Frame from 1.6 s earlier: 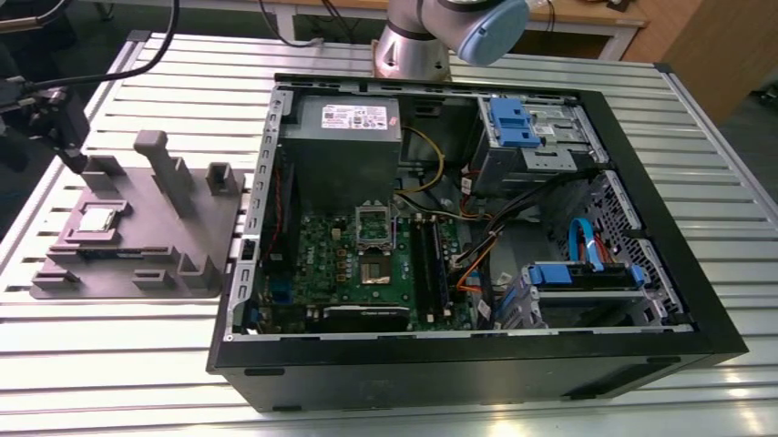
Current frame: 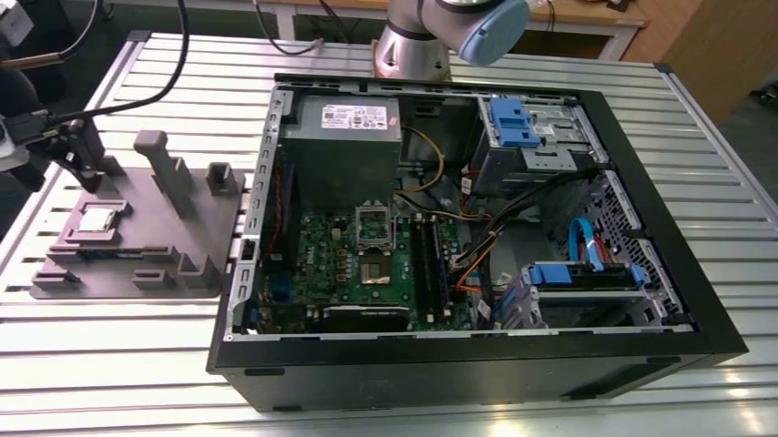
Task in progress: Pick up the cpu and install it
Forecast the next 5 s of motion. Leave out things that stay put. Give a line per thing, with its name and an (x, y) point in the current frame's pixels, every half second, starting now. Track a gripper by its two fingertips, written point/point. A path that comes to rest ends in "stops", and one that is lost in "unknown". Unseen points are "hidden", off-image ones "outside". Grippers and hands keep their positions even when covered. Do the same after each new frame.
gripper: (99, 197)/(50, 198) (100, 201)/(51, 202) (104, 206)/(56, 207) (108, 210)/(60, 211) (111, 215)/(64, 215) (114, 219)/(68, 219) (117, 223)/(72, 223) (119, 226)/(74, 225) stops

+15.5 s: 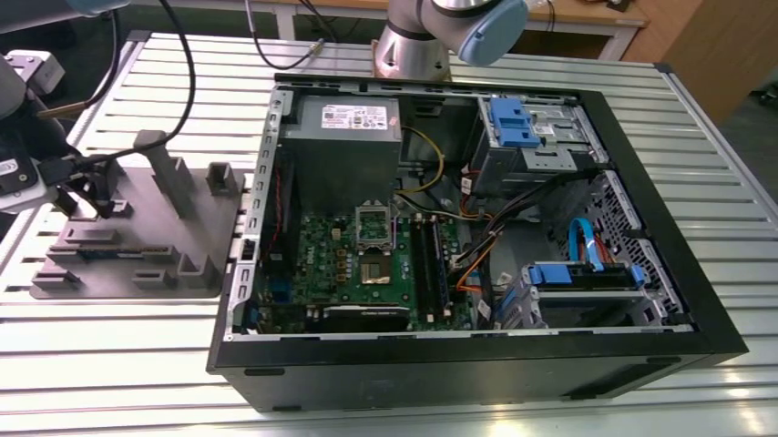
silver CPU chip: (89, 210) (88, 210) (86, 208) (84, 204) (82, 202) (81, 201) (80, 200) stops
gripper: (112, 222)/(82, 222) (112, 221)/(82, 221) (111, 220)/(80, 219) (107, 215)/(76, 215) (106, 215)/(75, 214) (106, 214)/(74, 213) (104, 212)/(73, 212) stops

